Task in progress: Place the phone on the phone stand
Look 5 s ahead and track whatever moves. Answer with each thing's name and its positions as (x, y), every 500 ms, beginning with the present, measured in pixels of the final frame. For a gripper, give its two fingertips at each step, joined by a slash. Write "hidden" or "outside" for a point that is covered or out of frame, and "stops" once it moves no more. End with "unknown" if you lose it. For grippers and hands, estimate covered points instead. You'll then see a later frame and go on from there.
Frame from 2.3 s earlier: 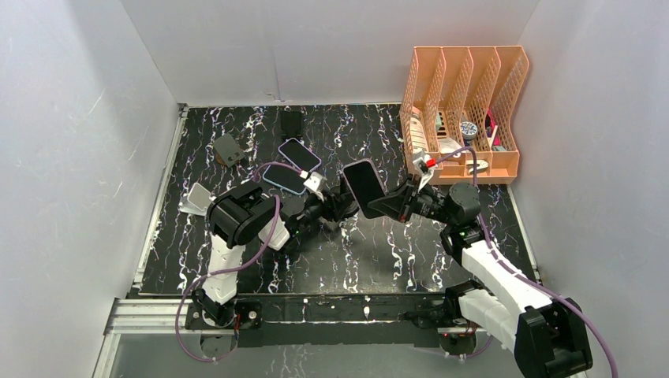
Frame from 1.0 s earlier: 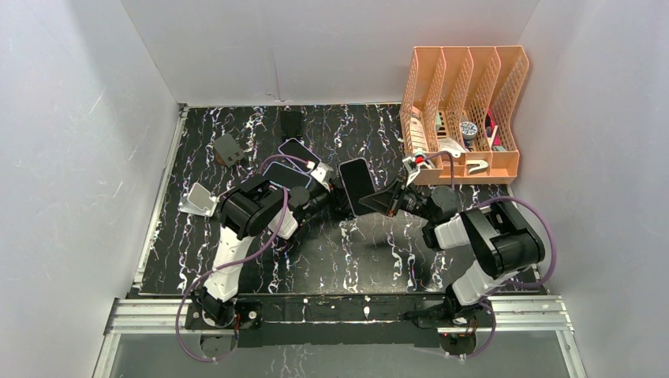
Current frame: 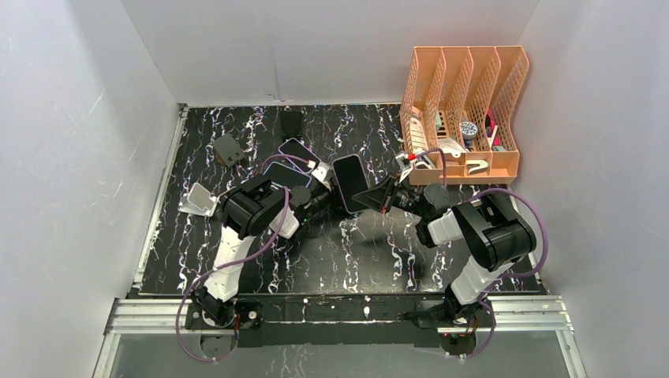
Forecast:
purple phone: (352, 184) (350, 181) (349, 180) (350, 180) (349, 180) (343, 177) (339, 178) (336, 180) (335, 177) (335, 169) (331, 163)
black phone stand with round base: (344, 202) (344, 200) (345, 199) (348, 198) (350, 197) (352, 197) (351, 197) (349, 197) (347, 193) (346, 187) (343, 182)
robot's left gripper: (354, 186)/(357, 188) (354, 186)/(357, 188) (355, 186)/(357, 188) (357, 183)/(359, 185) (361, 180)/(363, 181) (362, 186)/(364, 188) (361, 187)/(363, 189) (359, 183)/(362, 185) (354, 179)/(356, 181) (356, 172)/(359, 173) (357, 166)/(359, 168)
robot's right gripper: (353, 194)/(353, 193) (352, 191)/(352, 191) (352, 190)/(352, 190) (356, 192)/(356, 191) (349, 198)/(349, 197) (345, 193)/(345, 193) (342, 187)/(342, 187) (336, 191)/(336, 191) (337, 189)/(337, 189) (335, 180)/(335, 179) (331, 176)/(331, 176)

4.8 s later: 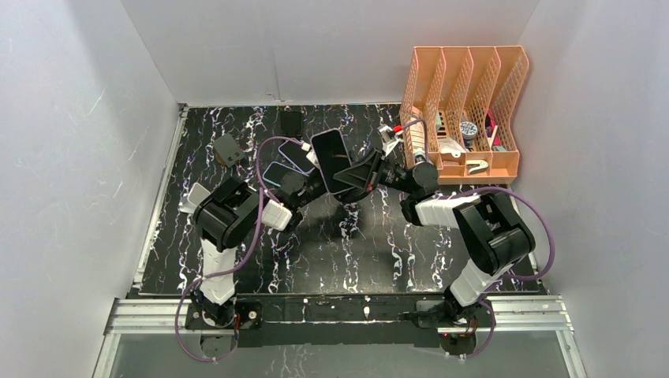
purple phone: (333, 162) (328, 165) (333, 164) (343, 162) (353, 161) (355, 158) (352, 154) (349, 149) (346, 152) (342, 157) (337, 159)
black phone stand with round base: (347, 184) (338, 180) (327, 184) (326, 198) (332, 201) (336, 197) stops
robot's left gripper: (358, 172)/(360, 174) (356, 165)/(359, 167) (337, 171)/(339, 173) (333, 178)/(336, 180) (337, 187)/(340, 189) (318, 183)/(338, 195) (282, 134)/(305, 143) (315, 125)/(340, 118) (316, 137)/(341, 129) (326, 141)/(343, 135) (331, 146)/(334, 144)
robot's right gripper: (333, 174)/(333, 173) (330, 177)/(330, 176) (336, 175)/(336, 175) (341, 174)/(341, 174) (355, 171)/(355, 171) (361, 179)/(361, 178) (376, 150)/(377, 149) (362, 174)/(364, 173) (360, 168)/(361, 167) (350, 167)/(352, 166) (348, 172)/(349, 171)

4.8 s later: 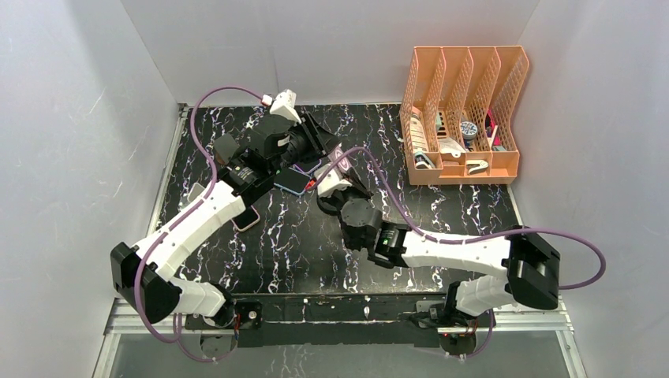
purple phone: (339, 161) (335, 157) (318, 145) (321, 142) (305, 140) (311, 146) (315, 149) stops
robot's left gripper: (331, 141)/(338, 138) (328, 141)/(331, 140) (311, 125)/(313, 125) (321, 124)/(322, 125) (298, 119)/(300, 120) (309, 124)/(310, 125) (312, 127)/(312, 128) (313, 126)/(313, 127) (314, 127)/(314, 128) (314, 129)/(314, 130) (309, 124)/(315, 138)
robot's right gripper: (346, 169)/(347, 168) (333, 178)/(349, 167) (332, 201)/(358, 165) (282, 227)/(287, 180) (345, 172)/(342, 146) (332, 171)/(337, 154) (328, 174)/(328, 155) (317, 183)/(315, 171) (313, 176)/(313, 168) stops

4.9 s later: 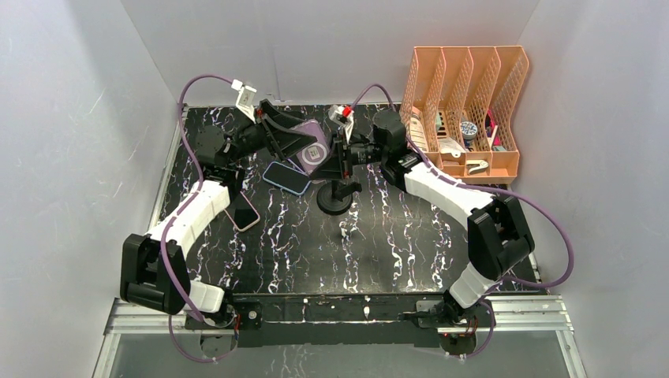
purple phone: (313, 149) (344, 146) (352, 155) (334, 170) (325, 180) (322, 184) (320, 183) (311, 167) (297, 135) (304, 130) (320, 137)
robot's left gripper: (311, 124)/(315, 135) (285, 129)/(304, 141) (285, 145)/(311, 151) (300, 123)/(320, 145) (311, 135)/(319, 166) (320, 160)/(321, 169) (320, 174)/(320, 176) (303, 155)/(304, 157) (275, 125)/(276, 126) (286, 126)/(286, 127) (301, 131)/(301, 132)
robot's right gripper: (309, 175)/(309, 173) (336, 162)/(338, 160) (351, 187)/(353, 185) (336, 195)/(338, 192) (331, 207)/(332, 204) (329, 212)/(330, 209) (330, 211)/(331, 207) (332, 185)/(340, 158) (348, 162)/(357, 146) (337, 154)/(337, 136) (331, 142)/(331, 132)

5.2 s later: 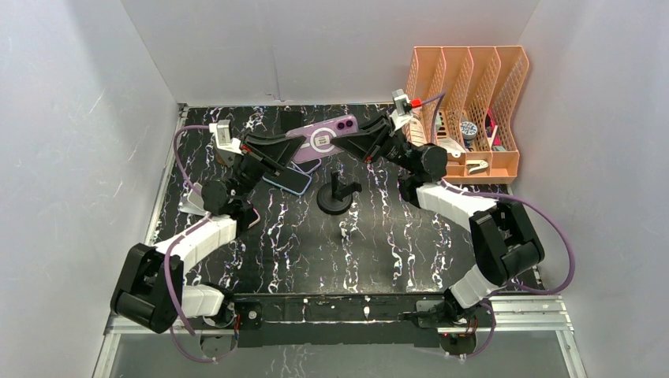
purple phone: (322, 139) (316, 133) (321, 145) (329, 151) (322, 163) (313, 171) (313, 170) (314, 144) (313, 137) (328, 144) (329, 144)
robot's left gripper: (303, 132)/(303, 134) (323, 135)/(322, 144) (315, 144)/(314, 159) (308, 142)/(308, 158) (309, 144)/(311, 160) (314, 156)/(315, 160) (316, 158)/(316, 160) (312, 135)/(313, 136) (308, 125)/(308, 127) (323, 133)/(323, 134) (324, 134)/(324, 136)
robot's right gripper: (331, 137)/(331, 136) (324, 132)/(325, 131) (329, 142)/(329, 140) (335, 149)/(335, 148) (329, 157)/(329, 156) (317, 167)/(317, 165) (314, 169)/(314, 152) (333, 174)/(338, 156) (333, 168)/(334, 149) (319, 166)/(318, 153) (311, 167)/(310, 156)

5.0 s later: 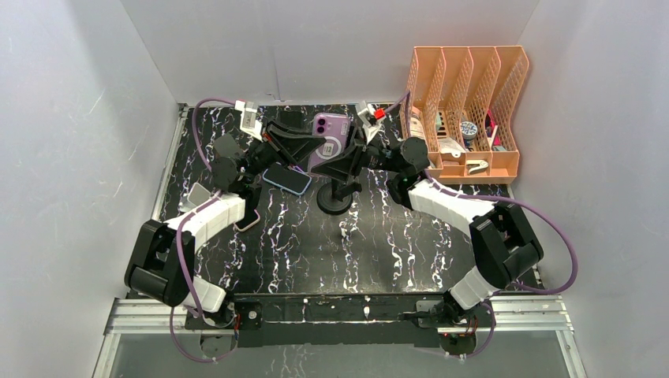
purple phone: (329, 144) (329, 143) (329, 141) (328, 140) (328, 139) (326, 137) (326, 137) (325, 138) (338, 134) (363, 128) (371, 147)
robot's left gripper: (324, 134)/(324, 135) (323, 132)/(323, 134) (323, 132)/(324, 134) (322, 128)/(323, 129) (323, 127)/(323, 128) (321, 125)/(321, 127) (320, 125)/(320, 127) (320, 126)/(320, 127) (318, 125)/(319, 128) (291, 120)/(308, 140) (295, 169)/(317, 187)
robot's right gripper: (311, 167)/(310, 156) (312, 167)/(312, 163) (311, 167)/(311, 165) (311, 176)/(310, 167) (311, 177)/(310, 169) (321, 171)/(320, 165) (319, 166)/(317, 160) (317, 161)/(316, 156) (315, 159)/(315, 158) (350, 143)/(351, 141) (375, 182)/(377, 182)

